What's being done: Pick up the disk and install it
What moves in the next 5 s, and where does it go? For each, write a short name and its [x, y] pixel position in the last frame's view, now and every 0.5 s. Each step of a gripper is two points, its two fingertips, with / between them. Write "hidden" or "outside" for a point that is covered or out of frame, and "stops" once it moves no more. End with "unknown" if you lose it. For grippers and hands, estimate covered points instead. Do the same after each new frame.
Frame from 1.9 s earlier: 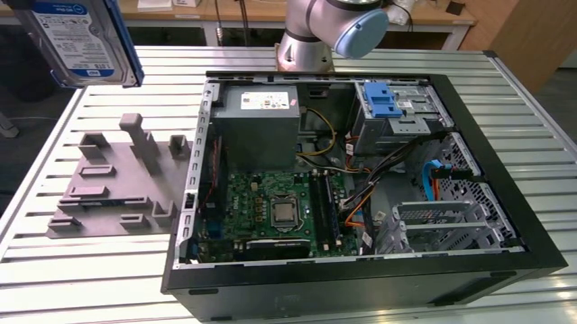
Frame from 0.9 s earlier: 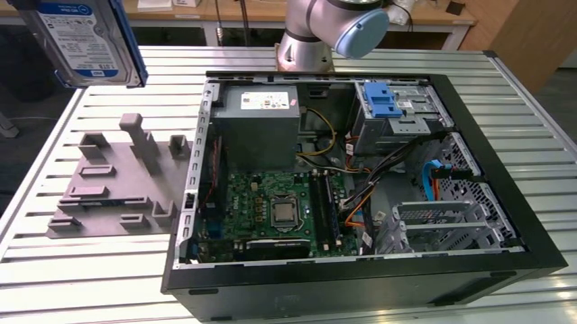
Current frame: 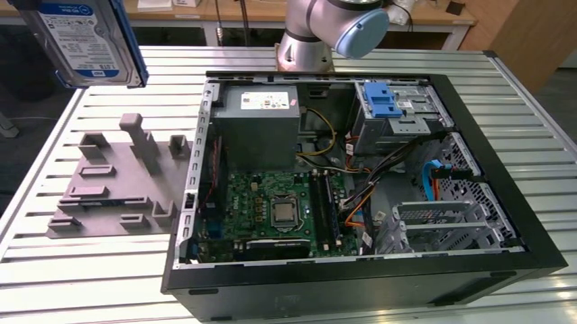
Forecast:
hard disk in blue caddy: [86, 35] [86, 35] [86, 35] [89, 35] [94, 36] [98, 37] [102, 39] [107, 40] [111, 41] [112, 46] [113, 50]
black two-finger gripper: [27, 10]/[33, 5] [28, 10]/[34, 5] [29, 10]/[35, 5] [33, 10]/[39, 5] [37, 10]/[44, 6] [42, 11]/[49, 7] [47, 13]/[53, 8] [51, 15]/[57, 10] [56, 17]/[61, 12] [56, 22]/[61, 16] [56, 26]/[61, 20]

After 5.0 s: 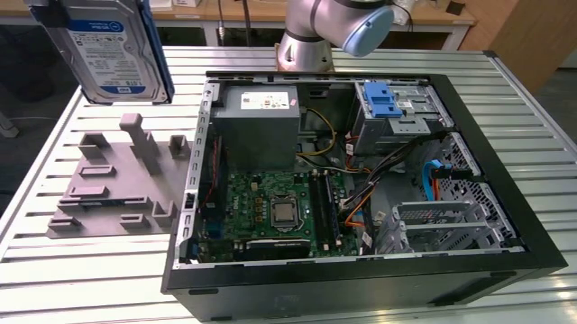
hard disk in blue caddy: [113, 50] [121, 51] [130, 51] [139, 52] [148, 52] [156, 52] [164, 52] [171, 53] [177, 53] [183, 53] [189, 53]
black two-finger gripper: [56, 26]/[61, 20] [66, 27]/[71, 20] [77, 27]/[82, 21] [87, 28]/[92, 22] [97, 29]/[102, 22] [107, 29]/[111, 23] [117, 30]/[121, 23] [125, 30]/[129, 24] [133, 31]/[137, 24] [140, 31]/[143, 24] [148, 31]/[151, 25]

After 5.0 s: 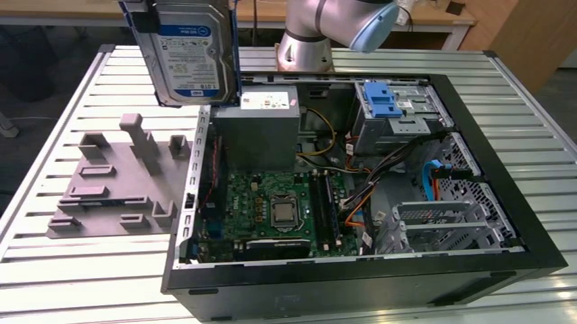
hard disk in blue caddy: [189, 53] [191, 54] [192, 54] [192, 54] [198, 54] [206, 55] [214, 56] [224, 57] [234, 58] [244, 59] [255, 60]
black two-finger gripper: [148, 31]/[151, 25] [150, 31]/[153, 25] [151, 31]/[154, 25] [151, 31]/[154, 25] [158, 32]/[161, 26] [167, 34]/[170, 27] [176, 35]/[179, 28] [186, 36]/[189, 29] [197, 38]/[199, 31] [208, 40]/[210, 33] [220, 42]/[221, 34]

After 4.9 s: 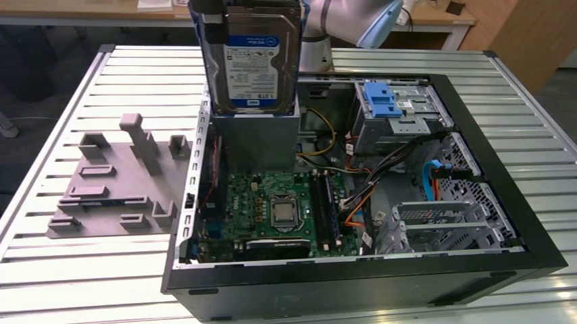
hard disk in blue caddy: [252, 60] [267, 61] [281, 62] [294, 62] [309, 63] [320, 63] [322, 63] [323, 65] [326, 67] [331, 67] [339, 68]
black two-finger gripper: [216, 41]/[218, 34] [233, 42]/[234, 35] [248, 43]/[249, 35] [262, 43]/[263, 36] [278, 45]/[278, 37] [290, 45]/[290, 38] [292, 45]/[292, 38] [293, 47]/[293, 40] [295, 50]/[295, 43] [301, 50]/[301, 43] [310, 52]/[309, 44]

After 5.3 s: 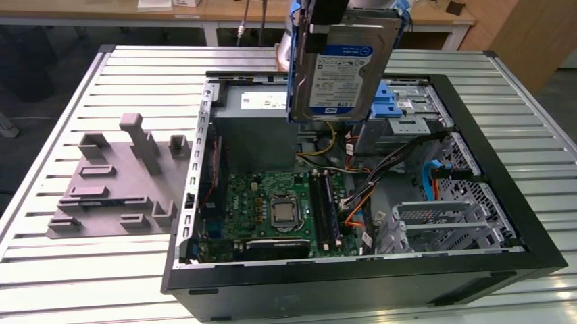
hard disk in blue caddy: [343, 68] [345, 69] [345, 69] [345, 69] [347, 74] [349, 79] [351, 84] [352, 88] [354, 93] [357, 100] [363, 106]
black two-finger gripper: [315, 52]/[314, 45] [316, 53]/[315, 46] [316, 53]/[316, 46] [316, 53]/[316, 46] [318, 58]/[317, 51] [320, 63]/[319, 56] [321, 69]/[320, 60] [323, 74]/[322, 66] [324, 80]/[323, 72] [326, 88]/[325, 79] [333, 94]/[331, 85]

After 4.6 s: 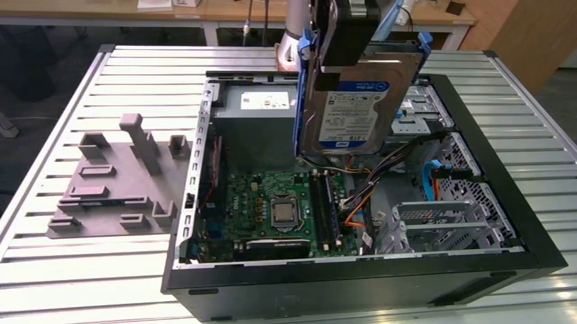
hard disk in blue caddy: [358, 102] [365, 107] [371, 112] [376, 117] [378, 122] [379, 125] [380, 127] [388, 135] [397, 140] [408, 143] [412, 147]
black two-finger gripper: [326, 89]/[325, 81] [334, 95]/[333, 86] [341, 101]/[339, 92] [346, 107]/[344, 98] [347, 113]/[346, 104] [348, 117]/[347, 108] [349, 119]/[347, 110] [357, 128]/[354, 119] [366, 134]/[364, 124] [379, 137]/[376, 127] [384, 142]/[381, 132]

